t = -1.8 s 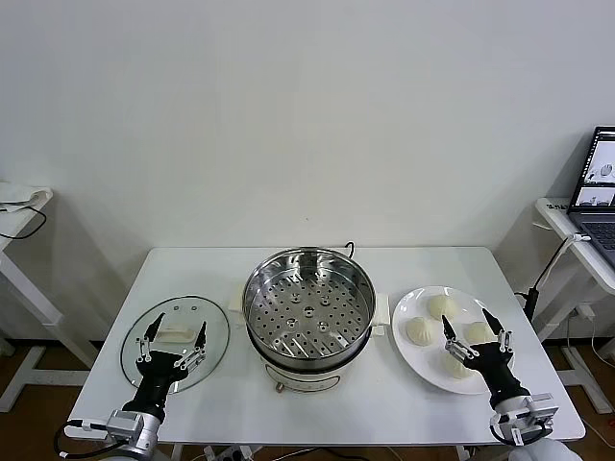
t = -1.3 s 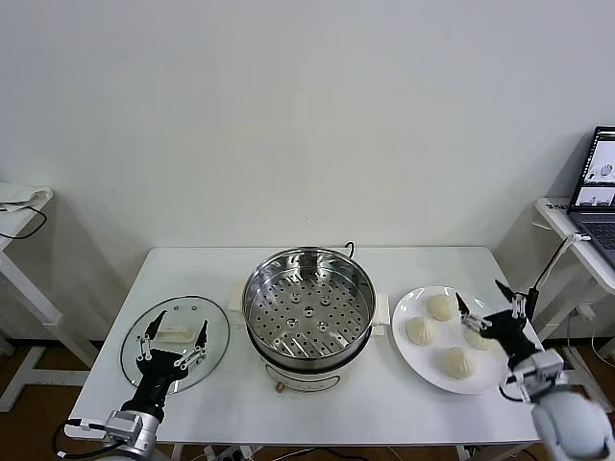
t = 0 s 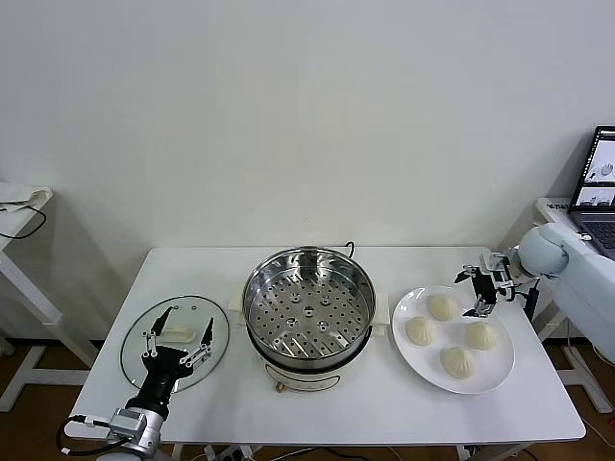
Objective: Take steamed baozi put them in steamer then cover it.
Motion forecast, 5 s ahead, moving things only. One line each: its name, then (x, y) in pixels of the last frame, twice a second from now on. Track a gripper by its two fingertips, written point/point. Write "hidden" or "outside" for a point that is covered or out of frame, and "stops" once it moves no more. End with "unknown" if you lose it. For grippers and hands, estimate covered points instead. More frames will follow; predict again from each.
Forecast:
white baozi: (442, 307) (442, 307) (442, 307) (443, 305) (445, 295) (424, 257) (367, 243) (326, 254) (311, 270) (311, 280) (311, 282)
robot's left gripper: (169, 307)/(212, 318) (168, 310)/(211, 321) (169, 311)/(212, 322) (170, 312)/(213, 323) (171, 312)/(214, 324) (172, 313)/(215, 325) (165, 313)/(208, 325) (159, 313)/(202, 325) stops
robot's right gripper: (460, 285)/(468, 317) (451, 290)/(458, 320) (446, 292)/(453, 322) (447, 297)/(452, 318) (448, 277)/(457, 299) (412, 237)/(435, 256) (344, 235)/(373, 242) (312, 252)/(340, 255) (303, 268)/(329, 271) (300, 274)/(333, 279) (314, 255)/(349, 266)

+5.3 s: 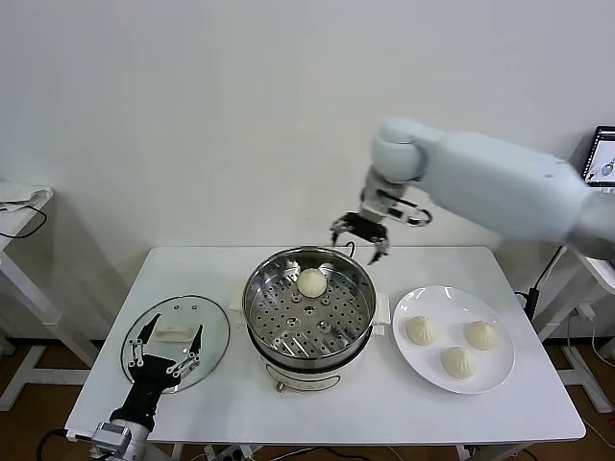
white baozi: (420, 330) (420, 330) (420, 330) (420, 330) (420, 330) (421, 329) (429, 318) (425, 291) (375, 281) (314, 288) (290, 299)
robot's left gripper: (156, 314)/(200, 325) (161, 314)/(206, 326) (163, 315)/(207, 326) (165, 315)/(208, 326) (166, 316)/(208, 327) (166, 316)/(208, 327) (165, 315)/(209, 326) (161, 314)/(205, 326) (155, 310)/(200, 323) (149, 307)/(195, 319) (143, 307)/(190, 318)
robot's right gripper: (358, 247)/(392, 268) (421, 277)/(440, 310) (433, 303)/(444, 335) (431, 312)/(439, 344) (425, 315)/(432, 346) (424, 316)/(430, 343) (436, 303)/(442, 331) (430, 267)/(439, 300) (375, 263)/(383, 297) (311, 271)/(318, 304) (286, 287)/(292, 318)

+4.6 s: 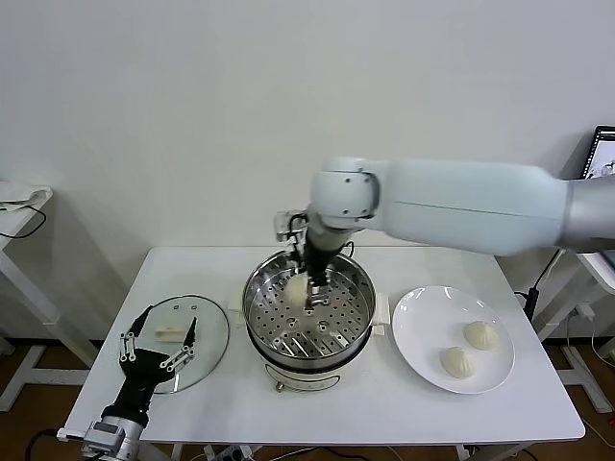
white baozi: (301, 290) (288, 301) (280, 308) stops
white baozi: (458, 362) (458, 362) (458, 362) (458, 362) (458, 362) (458, 362) (458, 362) (458, 362) (458, 362) (460, 360) (464, 331)
robot's left gripper: (148, 306)/(194, 318) (143, 307)/(190, 319) (143, 309)/(189, 320) (146, 310)/(192, 322) (151, 313)/(197, 325) (154, 313)/(200, 325) (154, 313)/(200, 325) (155, 314)/(200, 326) stops
robot's right gripper: (303, 275)/(309, 307) (286, 286)/(292, 317) (285, 287)/(291, 321) (337, 270)/(343, 306) (424, 290)/(436, 326) (451, 323)/(465, 358) (460, 336)/(474, 371) (461, 345)/(474, 380) (461, 349)/(471, 378) (462, 349)/(471, 375) (467, 320)/(477, 345)

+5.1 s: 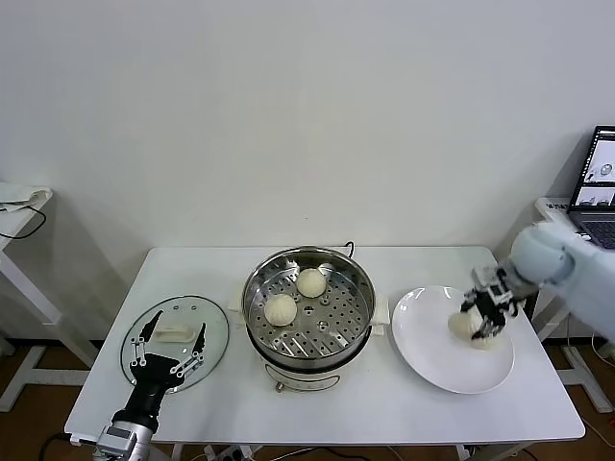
white baozi: (465, 324) (411, 298) (358, 272) (325, 294) (313, 322) (308, 337) stops
robot's left gripper: (158, 311)/(204, 324) (153, 311)/(199, 323) (147, 311)/(193, 322) (144, 312)/(190, 323) (141, 312)/(187, 323) (140, 313)/(185, 324) (138, 314)/(184, 324) (141, 312)/(187, 323) (147, 313)/(193, 324) stops
robot's right gripper: (465, 306)/(476, 332) (413, 246)/(436, 266) (343, 256)/(372, 264) (312, 295)/(341, 297) (303, 320)/(332, 319) (300, 334)/(329, 333) (298, 334)/(337, 333) (333, 294)/(373, 308) (426, 284)/(451, 317) (480, 302)/(497, 336) (490, 311)/(503, 344)

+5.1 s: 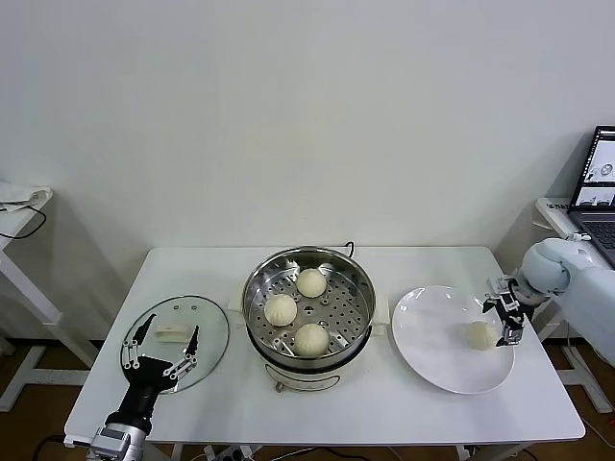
white baozi: (480, 335) (480, 335) (480, 335) (481, 333) (483, 314) (447, 284) (387, 278) (352, 290) (338, 303) (340, 309) (341, 311)
robot's left gripper: (151, 314)/(197, 326) (152, 316)/(197, 327) (153, 315)/(198, 327) (154, 315)/(200, 327) (156, 313)/(201, 325) (153, 310)/(199, 323) (146, 304)/(193, 317) stops
robot's right gripper: (489, 312)/(502, 345) (484, 318)/(495, 350) (484, 323)/(494, 352) (483, 324)/(491, 349) (489, 305)/(497, 330) (454, 268)/(463, 297) (386, 258)/(397, 289) (352, 279)/(363, 308) (343, 287)/(352, 313) (345, 290)/(354, 317) (346, 277)/(356, 311)

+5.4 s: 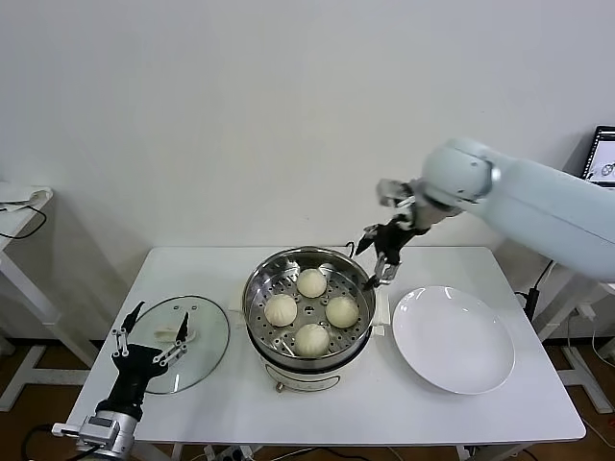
glass lid with white handle: (175, 344) (175, 344) (175, 344) (175, 344) (175, 344) (175, 344) (175, 344) (176, 343) (176, 341) (167, 334) (156, 327)
robot's left gripper: (140, 303)/(187, 314) (137, 299)/(184, 308) (137, 298)/(183, 306) (139, 305)/(184, 315) (143, 324)/(173, 344) (159, 332)/(172, 353) (162, 315)/(172, 336) (167, 302)/(176, 323) (173, 303)/(178, 316) (170, 304)/(171, 307) (145, 289)/(147, 292)
robot's right gripper: (364, 253)/(369, 288) (394, 202)/(379, 236) (453, 205)/(416, 223) (483, 265)/(442, 268) (485, 288)/(444, 285) (478, 299)/(438, 296) (477, 301)/(436, 297) (477, 303)/(437, 299) (477, 302)/(437, 299) (475, 300)/(435, 297) (476, 297)/(435, 294)

